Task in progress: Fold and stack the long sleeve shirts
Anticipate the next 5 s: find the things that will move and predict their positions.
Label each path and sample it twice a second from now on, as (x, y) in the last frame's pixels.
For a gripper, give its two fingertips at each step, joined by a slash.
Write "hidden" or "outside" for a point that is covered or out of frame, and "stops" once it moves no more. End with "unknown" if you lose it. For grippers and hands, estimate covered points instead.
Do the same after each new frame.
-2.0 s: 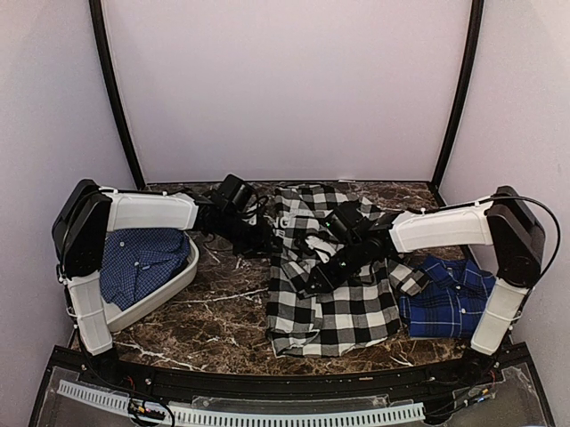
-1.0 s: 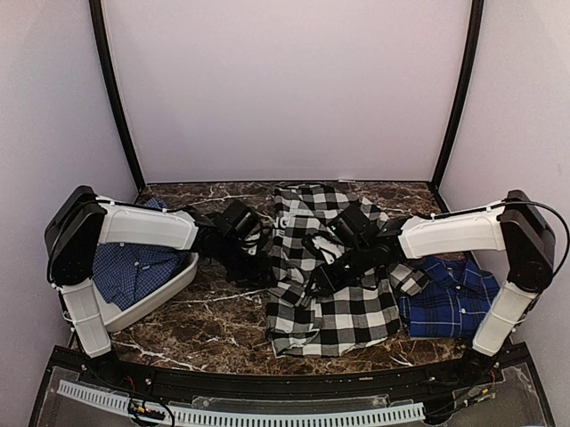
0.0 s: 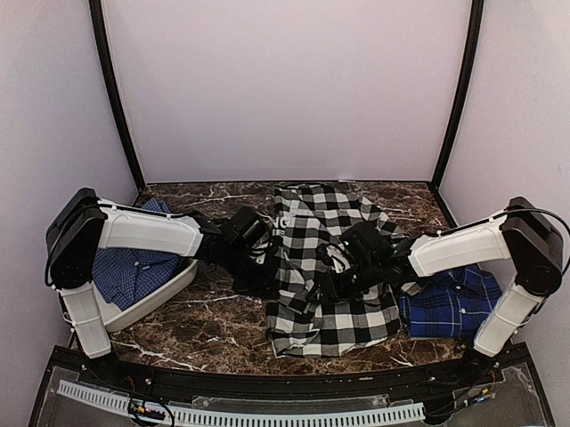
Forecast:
black and white checked shirt: (333, 272) (333, 272) (333, 272) (333, 272) (333, 272) (333, 272) (333, 272) (333, 272) (321, 284) (313, 294) (312, 294)
robot's left gripper: (278, 297)/(278, 297) (277, 302)/(277, 302) (275, 309)/(277, 308) (271, 282)/(279, 281) (284, 280)/(291, 278) (275, 272)/(283, 269) (262, 298)/(273, 294) (271, 307)/(272, 306) (251, 320)/(251, 320) (241, 328)/(241, 328) (240, 328)/(240, 328)
robot's right gripper: (307, 300)/(319, 300) (309, 288)/(321, 288) (300, 273)/(311, 272) (300, 306)/(309, 305) (304, 283)/(314, 282) (299, 220)/(308, 222) (291, 221)/(298, 224) (289, 223)/(296, 226) (283, 220)/(289, 223) (250, 209)/(253, 212) (261, 204)/(264, 208)

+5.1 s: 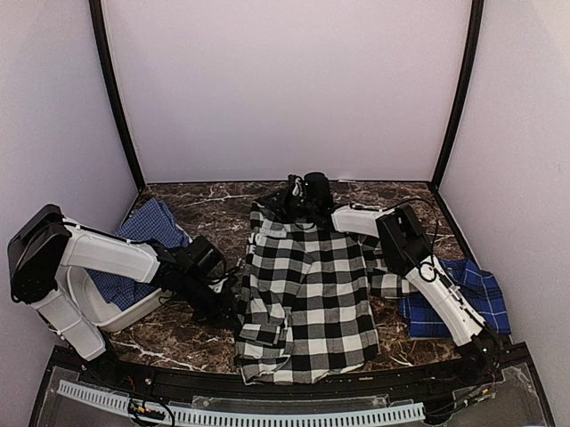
black and white checked shirt: (312, 294) (312, 294) (312, 293) (310, 288) (304, 280) (299, 276) (296, 275) (296, 275) (296, 275) (295, 274) (291, 275)
robot's left gripper: (239, 328)/(241, 327) (236, 275)/(248, 273) (264, 219)/(270, 217) (260, 228)/(264, 226) (256, 220)/(260, 218) (250, 212)/(255, 210) (257, 202)/(265, 198) (276, 184)/(284, 180) (273, 193)/(281, 190) (273, 195)/(281, 191) (269, 203)/(278, 199)
robot's right gripper: (262, 201)/(265, 206) (267, 177)/(270, 182) (282, 223)/(285, 226) (283, 242)/(286, 244) (280, 238)/(283, 240) (300, 213)/(307, 215) (356, 236)/(370, 239) (395, 260)/(413, 266) (401, 275)/(417, 284) (403, 265)/(404, 265) (341, 233)/(341, 233)

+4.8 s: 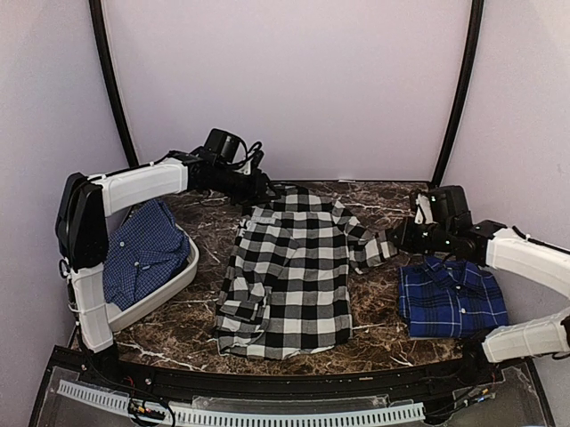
black and white checked shirt: (294, 273) (287, 277) (287, 277) (287, 276) (288, 275) (289, 274) (289, 270) (276, 271) stops
robot's left gripper: (272, 201)/(281, 197) (267, 210)/(276, 207) (280, 251)/(289, 248) (287, 286)/(298, 284) (295, 280)/(305, 278) (333, 238)/(333, 238) (328, 162)/(328, 162) (263, 159)/(264, 159) (246, 230)/(246, 230) (235, 258)/(236, 257) (237, 263)/(238, 262)
robot's right gripper: (387, 236)/(388, 237) (307, 261)/(309, 261) (307, 255)/(320, 253) (337, 253)/(351, 254) (351, 253)/(365, 254) (366, 240)/(380, 244) (366, 234)/(381, 240) (344, 227)/(359, 234) (321, 230)/(335, 236) (325, 241)/(340, 247) (318, 252)/(320, 253)

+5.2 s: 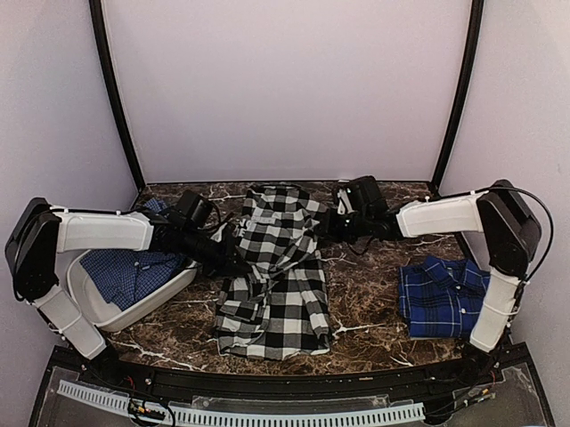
black and white checked shirt: (276, 276) (275, 277) (276, 276) (277, 274) (277, 275) (277, 275) (276, 272) (274, 267) stops
robot's left gripper: (251, 272)/(251, 271) (261, 275)/(267, 273) (242, 262)/(256, 264) (263, 280)/(277, 288) (261, 288)/(273, 296) (273, 284)/(275, 285) (285, 223)/(287, 224) (255, 158)/(256, 157) (222, 134)/(224, 133) (203, 156)/(205, 155) (211, 155)/(212, 154)
robot's right gripper: (315, 231)/(315, 231) (291, 230)/(296, 231) (281, 217)/(300, 221) (290, 204)/(310, 207) (309, 222)/(330, 224) (316, 230)/(337, 233) (326, 239)/(347, 241) (319, 257)/(341, 257) (314, 280)/(336, 279) (310, 292)/(330, 291) (306, 320)/(330, 313)

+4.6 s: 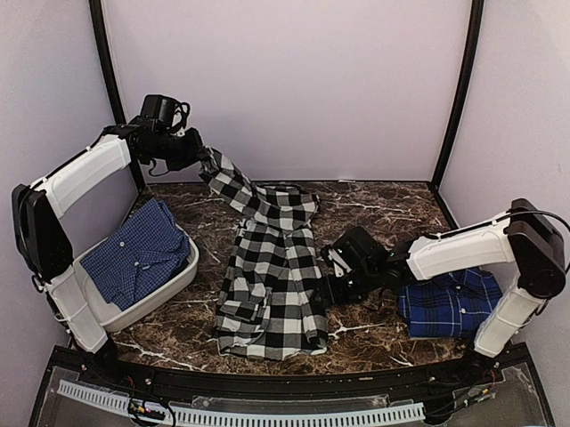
black and white checked shirt: (271, 266) (271, 266) (280, 270) (284, 270) (284, 270) (284, 270) (283, 269) (282, 265) stops
robot's left gripper: (205, 155)/(207, 155) (213, 155)/(214, 154) (232, 167)/(234, 166) (251, 163)/(252, 162) (251, 160)/(252, 159) (251, 159)/(253, 159) (251, 153)/(252, 152) (243, 133)/(244, 132) (238, 112)/(239, 111) (235, 114)/(236, 113) (235, 130)/(237, 129)
robot's right gripper: (311, 301)/(330, 300) (303, 323)/(326, 315) (345, 307)/(347, 307) (343, 302)/(359, 299) (340, 315)/(355, 310) (346, 320)/(351, 318) (340, 317)/(340, 317) (320, 320)/(320, 320) (309, 318)/(310, 318) (296, 320)/(296, 320) (285, 327)/(296, 322)

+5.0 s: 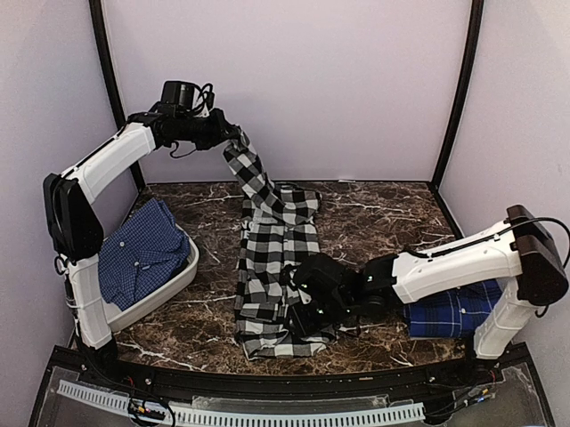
robot's left gripper: (236, 133)/(237, 132) (236, 144)/(238, 143) (228, 164)/(230, 163) (235, 170)/(236, 169) (291, 260)/(295, 256) (276, 260)/(291, 250) (268, 257)/(281, 249) stops
robot's right gripper: (285, 325)/(297, 320) (310, 320)/(318, 318) (312, 335)/(323, 332) (326, 272)/(339, 272) (321, 247)/(334, 249) (313, 254)/(328, 256) (311, 290)/(323, 288) (312, 288)/(312, 287) (312, 300)/(325, 297) (309, 288)/(319, 285) (312, 286)/(312, 286)

